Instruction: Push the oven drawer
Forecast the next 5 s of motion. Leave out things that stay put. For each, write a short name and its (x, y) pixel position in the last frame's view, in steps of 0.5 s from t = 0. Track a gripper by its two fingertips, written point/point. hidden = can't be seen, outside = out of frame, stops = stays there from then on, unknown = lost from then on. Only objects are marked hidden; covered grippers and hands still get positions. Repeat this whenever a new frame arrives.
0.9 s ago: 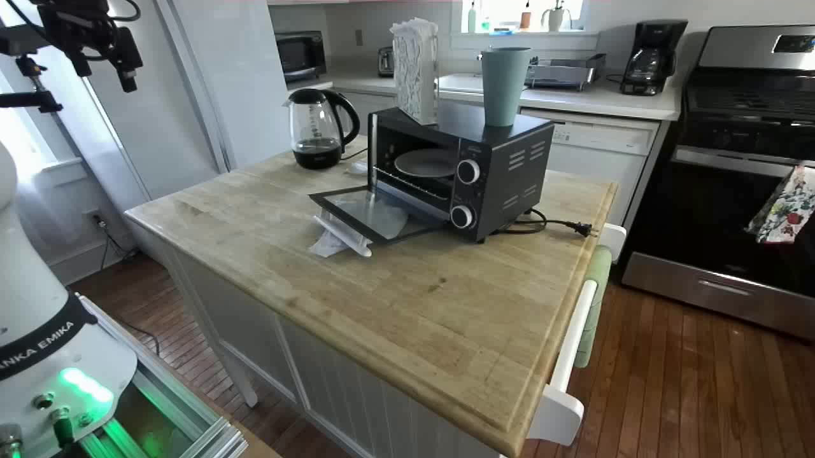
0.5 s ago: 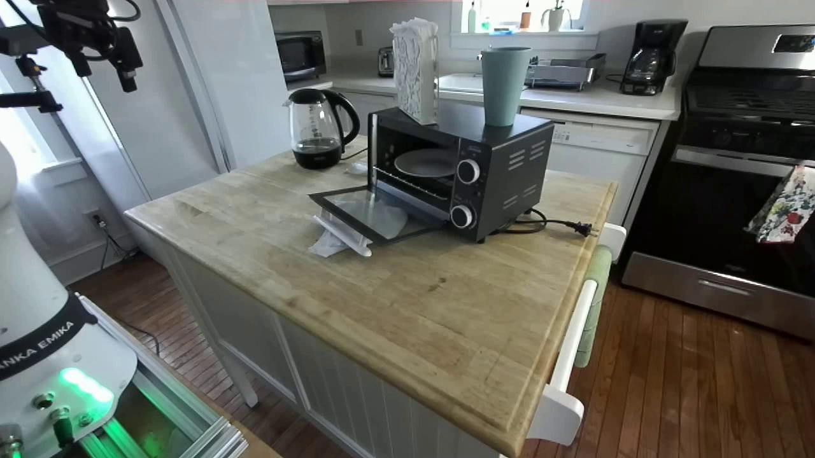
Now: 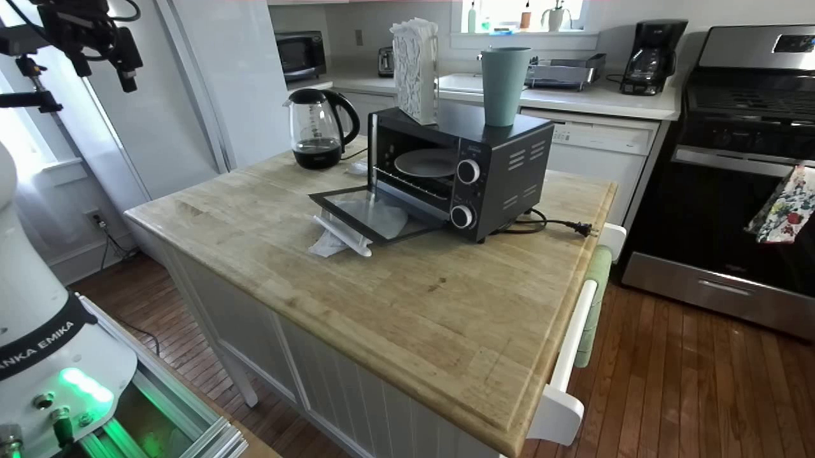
gripper: (131, 90)/(90, 76) (179, 109)/(151, 90) (251, 130)/(234, 110) (297, 142)/(281, 127) (304, 144)/(287, 128) (354, 163)/(333, 146) (395, 183)/(374, 168) (405, 193)/(397, 186) (416, 194)/(415, 193) (425, 192)/(425, 192) (426, 195)/(426, 195)

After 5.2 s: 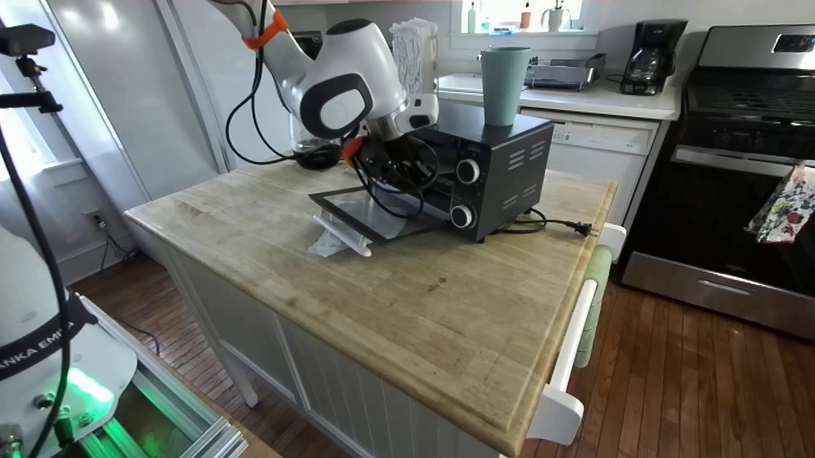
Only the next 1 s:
gripper: (424, 195)/(423, 195) (411, 198)/(410, 198) (364, 175)/(363, 173)

